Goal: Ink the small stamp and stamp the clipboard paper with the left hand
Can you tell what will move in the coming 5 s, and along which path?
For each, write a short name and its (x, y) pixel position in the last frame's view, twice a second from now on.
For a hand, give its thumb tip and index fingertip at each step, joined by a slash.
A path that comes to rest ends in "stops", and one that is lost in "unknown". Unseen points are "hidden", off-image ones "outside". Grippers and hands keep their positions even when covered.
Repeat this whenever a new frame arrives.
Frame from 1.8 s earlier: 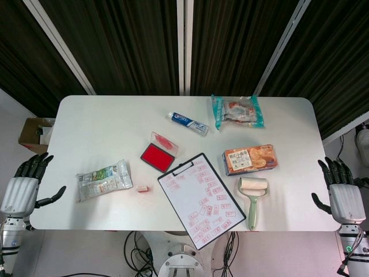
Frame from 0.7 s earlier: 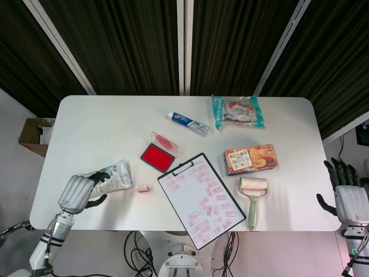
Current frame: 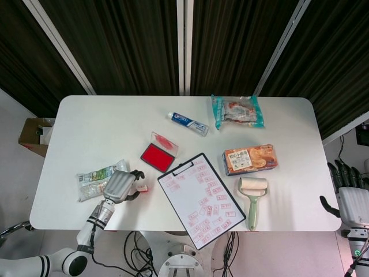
small pink and white stamp: (142, 189) (142, 189) (142, 189) (142, 188) (143, 187) (145, 177) (149, 159) (153, 155) (153, 153) (155, 155) (164, 173)
left robot hand: (138, 192)/(143, 177) (140, 190)/(144, 178) (140, 190)/(144, 179) (141, 189)/(144, 180) (143, 189)/(144, 182) (145, 179)/(146, 171) (150, 162)/(150, 154) (153, 157)/(154, 149) (153, 155)/(154, 148) (155, 158)/(156, 150) (163, 175)/(164, 168)
right robot hand: (321, 196)/(328, 163) (322, 196)/(329, 163) (322, 197)/(329, 164) (322, 198)/(329, 164) (322, 198)/(330, 165) (323, 198)/(331, 164) (324, 197)/(332, 164) (327, 197)/(336, 164) (327, 198)/(336, 164) (326, 198)/(335, 165) (324, 198)/(332, 165)

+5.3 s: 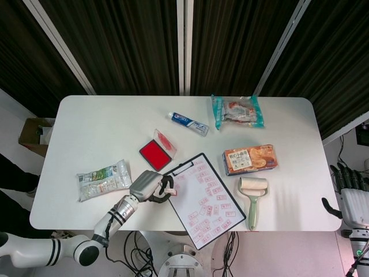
small pink and white stamp: (170, 192) (174, 194) (175, 194) (176, 195) (177, 195) (177, 193) (173, 190) (157, 191) (142, 190) stops
left robot hand: (170, 194)/(171, 187) (174, 196)/(176, 189) (175, 196)/(177, 190) (176, 197)/(178, 191) (177, 197)/(178, 191) (176, 196)/(178, 189) (172, 192)/(174, 185) (157, 194)/(158, 187) (142, 192)/(143, 186) (139, 193)/(140, 186) (139, 193)/(140, 186)

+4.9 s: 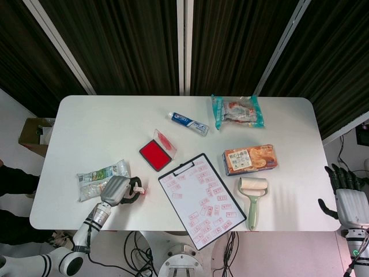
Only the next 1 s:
small pink and white stamp: (139, 190) (149, 193) (149, 193)
left robot hand: (139, 193)/(140, 186) (138, 193)/(142, 184) (99, 185)/(94, 163)

